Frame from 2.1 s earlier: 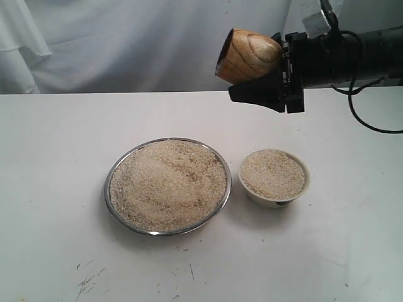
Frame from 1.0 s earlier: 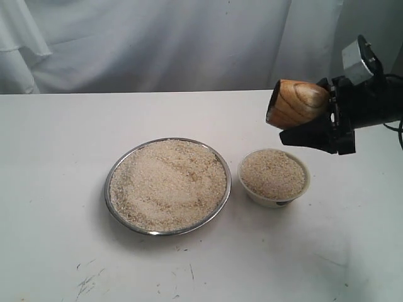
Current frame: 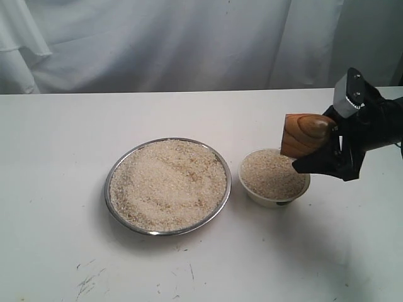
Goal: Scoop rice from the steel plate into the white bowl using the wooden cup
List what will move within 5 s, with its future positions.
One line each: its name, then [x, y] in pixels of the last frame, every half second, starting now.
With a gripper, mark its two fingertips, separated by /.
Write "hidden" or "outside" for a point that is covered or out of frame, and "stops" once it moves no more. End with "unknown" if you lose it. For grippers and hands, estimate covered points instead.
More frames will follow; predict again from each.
wooden cup: [308, 135] [307, 140] [306, 144] [305, 147] [302, 149] [299, 150] [297, 151] [291, 155] [290, 140] [291, 140] [293, 138]
robot's right gripper: [296, 168]/[302, 139] [301, 170]/[308, 141] [302, 170]/[310, 140] [301, 179]/[307, 147] [299, 181]/[305, 149] [301, 180]/[307, 148] [297, 181]/[303, 148] [296, 184]/[300, 149] [296, 169]/[301, 133] [302, 175]/[303, 137] [306, 163]/[308, 123]

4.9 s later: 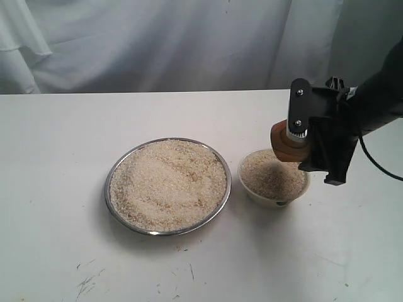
wooden cup: [292, 140] [293, 135] [287, 126] [257, 115] [220, 125] [196, 139] [183, 131] [177, 141] [171, 151] [168, 159] [165, 164]
robot's right gripper: [305, 167]/[307, 127] [306, 162]/[309, 121] [301, 161]/[306, 121] [253, 145]/[261, 103] [229, 153]/[238, 113] [200, 164]/[203, 124] [197, 158]/[192, 120] [194, 165]/[186, 129] [187, 171]/[176, 136] [186, 175]/[175, 140] [182, 178]/[170, 143]

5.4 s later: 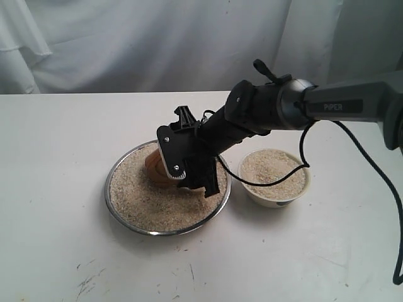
wooden cup: [164, 168] [159, 171] [157, 171] [157, 171] [157, 167] [158, 158] [167, 137] [208, 89] [267, 91] [304, 108] [312, 127]
robot's right gripper: [181, 183]/[170, 148] [177, 189]/[167, 154] [171, 191]/[164, 155] [169, 191]/[165, 155] [167, 189]/[164, 154] [164, 183]/[163, 148] [166, 166]/[167, 132] [200, 124]/[200, 88] [263, 117]/[267, 81] [289, 143]/[295, 109] [300, 160]/[306, 126]

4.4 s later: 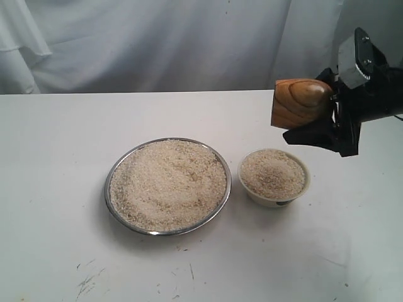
wooden cup: [302, 104] [312, 126] [312, 129] [305, 138] [299, 147] [270, 135] [235, 116] [200, 98] [181, 105] [159, 145] [164, 153]
robot's right gripper: [286, 139]/[291, 105] [300, 160]/[305, 126] [303, 161]/[310, 128] [299, 173]/[303, 137] [302, 176]/[304, 139] [303, 173]/[301, 134] [303, 163]/[302, 123] [212, 133]/[219, 88] [172, 142]/[183, 99] [167, 169]/[172, 130] [173, 183]/[179, 146]

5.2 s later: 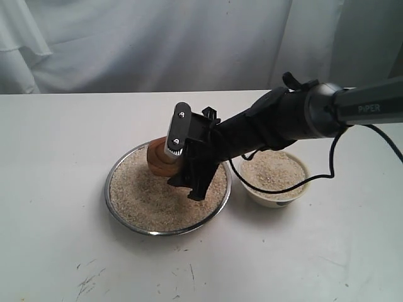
wooden cup: [166, 157] [184, 160] [186, 159] [189, 150] [185, 146] [185, 164] [183, 170] [187, 142] [224, 137] [252, 178] [256, 214]
robot's right gripper: [173, 182]/[181, 146] [173, 181]/[182, 144] [176, 178]/[187, 143] [178, 168]/[188, 133] [178, 166]/[167, 125] [186, 185]/[163, 151] [185, 188]/[165, 152] [175, 168]/[165, 127] [210, 152]/[220, 104] [245, 187]/[259, 141] [241, 230]/[256, 187]

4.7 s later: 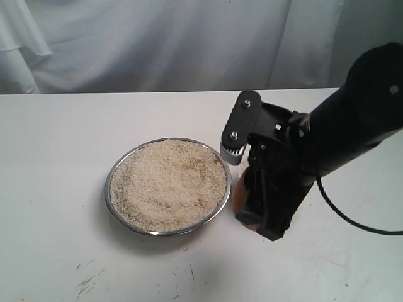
wooden cup: [256, 201] [255, 223] [255, 236] [254, 236] [253, 236] [251, 239] stops
robot's right gripper: [243, 216]/[257, 170] [244, 244]/[258, 201] [239, 253]/[253, 209] [236, 247]/[253, 206] [235, 250]/[254, 210] [230, 250]/[255, 210] [228, 182]/[256, 155] [280, 106]/[280, 106] [342, 37]/[342, 37] outside outside

